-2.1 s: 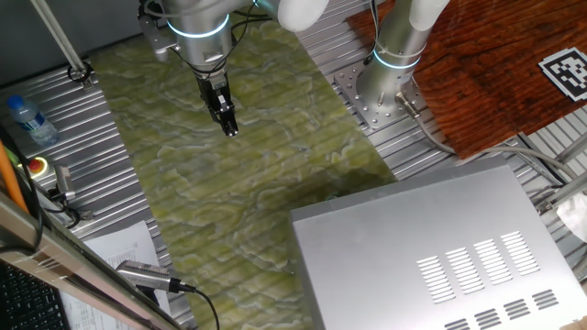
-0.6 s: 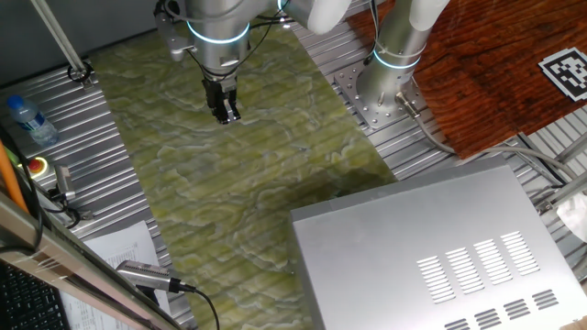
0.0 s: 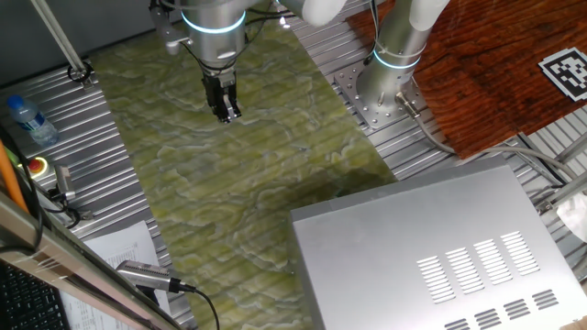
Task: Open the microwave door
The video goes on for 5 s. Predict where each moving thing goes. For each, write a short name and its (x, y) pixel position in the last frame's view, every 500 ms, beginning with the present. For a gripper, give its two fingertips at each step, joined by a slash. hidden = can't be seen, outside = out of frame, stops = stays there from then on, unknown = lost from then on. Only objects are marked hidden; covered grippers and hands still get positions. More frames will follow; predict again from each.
gripper: (224, 122)/(224, 122) (228, 133)/(228, 133) (231, 146)/(231, 146) (233, 162)/(233, 162) (231, 168)/(231, 168) (232, 167)/(232, 167) (232, 167)/(232, 167) (233, 169)/(233, 169) (250, 180)/(250, 180) (256, 184)/(256, 184) (258, 184)/(258, 184)

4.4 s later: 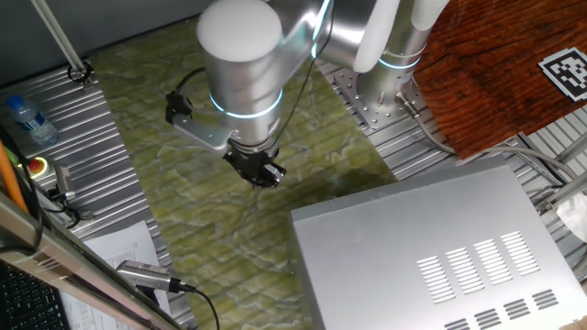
gripper: (256, 183)/(256, 183) (256, 183)/(256, 183) (269, 190)/(269, 190) (283, 193)/(283, 193) (283, 195)/(283, 195) (299, 185)/(290, 187) (317, 183)/(309, 185) (319, 184)/(310, 186) (333, 184)/(316, 189) (339, 192)/(323, 198) (340, 196)/(323, 202)

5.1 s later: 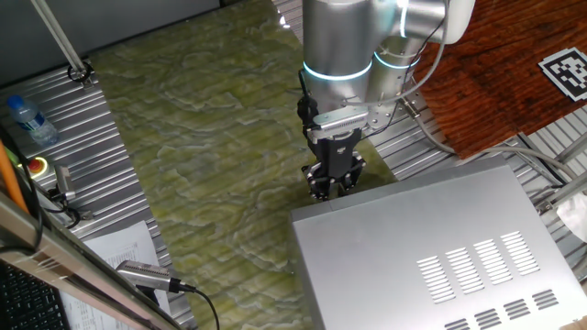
gripper: (340, 195)/(326, 201) (336, 197)/(331, 199) (336, 196)/(331, 198) (334, 191)/(329, 194) (333, 183)/(328, 185) (331, 178)/(326, 180) (337, 172)/(319, 180) (340, 156)/(306, 168) (317, 149)/(287, 155) (295, 146)/(287, 145) (284, 141)/(284, 141)

